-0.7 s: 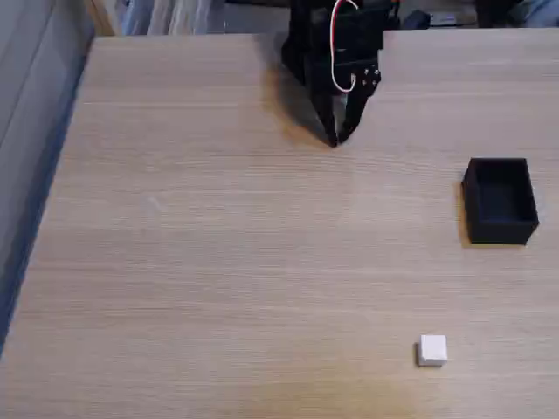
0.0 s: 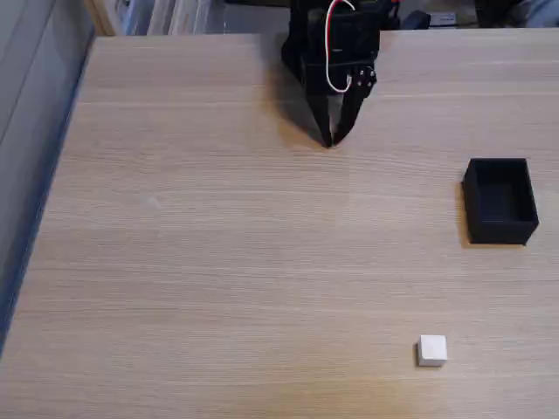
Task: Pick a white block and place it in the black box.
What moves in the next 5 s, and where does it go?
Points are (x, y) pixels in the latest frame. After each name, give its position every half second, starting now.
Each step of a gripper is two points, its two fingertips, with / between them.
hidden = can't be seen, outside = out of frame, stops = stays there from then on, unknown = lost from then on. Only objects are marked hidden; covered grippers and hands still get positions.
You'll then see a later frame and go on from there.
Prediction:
gripper: (333, 143)/(333, 143) (330, 143)/(330, 143) (329, 143)/(329, 143) (327, 143)/(327, 143) (342, 134)/(342, 134) (370, 141)/(376, 141) (391, 181)/(436, 178) (405, 230)/(453, 229) (413, 292)/(462, 292) (407, 327)/(455, 328) (413, 344)/(462, 345)

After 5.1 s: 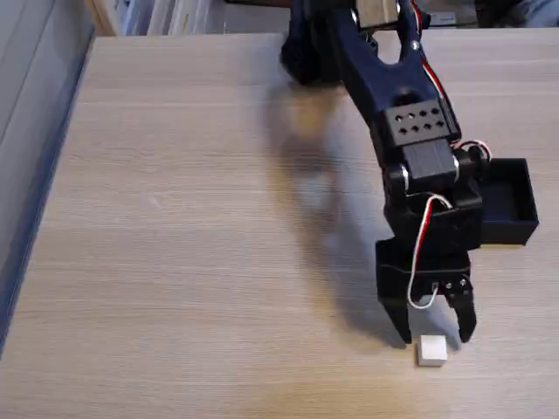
white block: (432, 350) (432, 350) (430, 344) (427, 336) (431, 273) (460, 165) (513, 134) (539, 166) (509, 196) (493, 206) (493, 206)
gripper: (413, 346)/(461, 346) (415, 357)/(463, 358) (408, 364)/(447, 366) (407, 360)/(425, 361) (418, 296)/(437, 295) (449, 179)/(467, 174) (519, 129)/(535, 120) (537, 184)/(552, 176) (519, 198)/(549, 184) (464, 169)/(464, 169) (352, 157)/(352, 157)

